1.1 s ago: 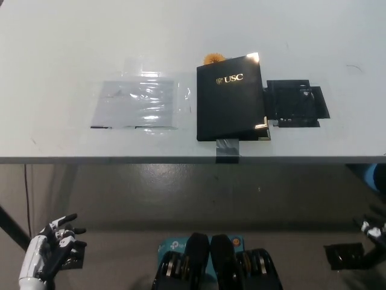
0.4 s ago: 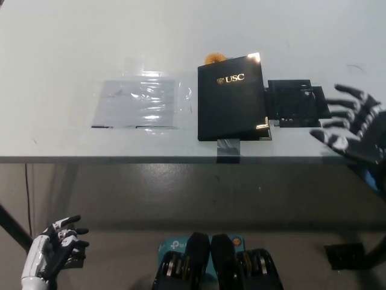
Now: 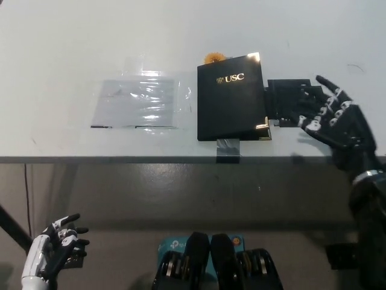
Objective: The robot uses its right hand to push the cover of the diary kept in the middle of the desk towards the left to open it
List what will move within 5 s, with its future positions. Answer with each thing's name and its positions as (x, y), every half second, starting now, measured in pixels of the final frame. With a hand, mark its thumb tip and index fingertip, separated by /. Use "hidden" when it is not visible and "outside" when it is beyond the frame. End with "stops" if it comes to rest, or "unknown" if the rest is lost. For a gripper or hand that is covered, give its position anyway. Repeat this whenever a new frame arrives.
black USC diary: (232, 100) (232, 100) (228, 100) (229, 98) (228, 95) (227, 95) (227, 94) (219, 95) (201, 97) stops
left hand: (89, 242)/(80, 215) (90, 243)/(80, 216) (92, 243)/(83, 217) (94, 246)/(85, 218) (97, 248)/(88, 219) (103, 247)/(96, 218) (107, 246)/(101, 217) (111, 239)/(107, 209) (121, 235)/(123, 203) (121, 239)/(123, 207) (119, 246)/(119, 216)
right hand: (291, 115)/(317, 77) (276, 109)/(304, 85) (271, 103)/(299, 85) (235, 95)/(266, 86) (202, 98)/(241, 87) (183, 115)/(225, 88) (169, 127)/(208, 87) (160, 141)/(190, 93) (135, 161)/(157, 106) (145, 162)/(161, 107) (150, 128)/(180, 70)

